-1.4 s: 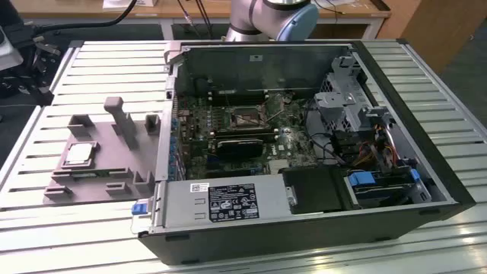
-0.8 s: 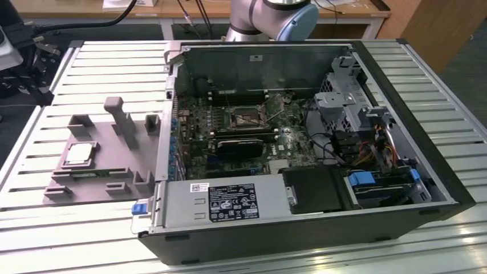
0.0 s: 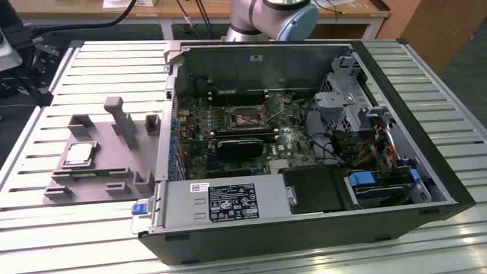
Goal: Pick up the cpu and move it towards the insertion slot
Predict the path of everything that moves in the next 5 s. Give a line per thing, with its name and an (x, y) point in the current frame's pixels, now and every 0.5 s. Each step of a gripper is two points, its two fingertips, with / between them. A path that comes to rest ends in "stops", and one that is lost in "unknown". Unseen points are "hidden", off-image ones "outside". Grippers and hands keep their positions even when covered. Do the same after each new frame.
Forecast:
gripper: (52, 107)/(52, 107) (52, 110)/(52, 110) (54, 114)/(53, 114) (56, 117)/(56, 117) (58, 121)/(58, 121) (60, 124)/(60, 124) (62, 127)/(62, 127) (64, 130)/(64, 130) (68, 134)/(68, 134) (70, 138)/(69, 138) (71, 141)/(71, 141)

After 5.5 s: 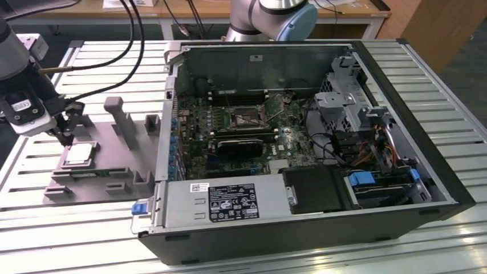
gripper: (73, 144)/(72, 144) (74, 146)/(74, 146) (76, 149)/(76, 149) (77, 151)/(77, 151) (79, 154)/(79, 154) (80, 154)/(80, 154) (80, 154)/(80, 154) (80, 154)/(80, 154) (80, 154)/(80, 154) (83, 154)/(77, 154) (89, 153)/(71, 154)

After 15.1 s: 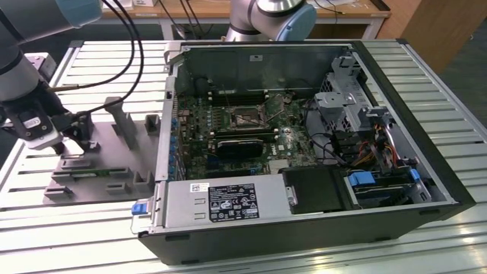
silver square CPU: (73, 147) (70, 143) (66, 139) (62, 134) (58, 129) (54, 124) (50, 119) (45, 113) (40, 107) (35, 100) (30, 94)
gripper: (89, 150)/(66, 151) (86, 146)/(63, 148) (83, 142)/(59, 144) (79, 138)/(55, 139) (76, 133)/(51, 135) (72, 128)/(46, 129) (68, 122)/(42, 124) (64, 116)/(37, 118) (60, 110)/(32, 112) (56, 103)/(27, 105) (52, 96)/(22, 98)

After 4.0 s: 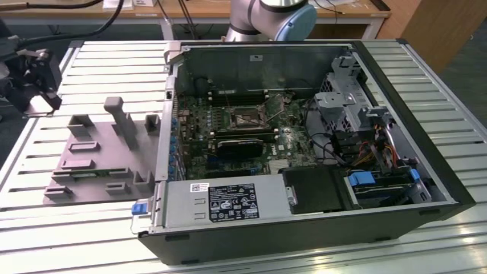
silver square CPU: (40, 107) (35, 100) (30, 94) (25, 88) (20, 81) (20, 80) (28, 79) (41, 78) (56, 77) (72, 77) (87, 76)
gripper: (60, 110)/(32, 112) (56, 103)/(27, 105) (52, 96)/(22, 98) (47, 89)/(17, 91) (44, 84)/(13, 86) (44, 83)/(13, 86) (53, 83)/(22, 86) (66, 83)/(35, 85) (81, 83)/(51, 85) (96, 83)/(66, 84) (111, 83)/(80, 84)

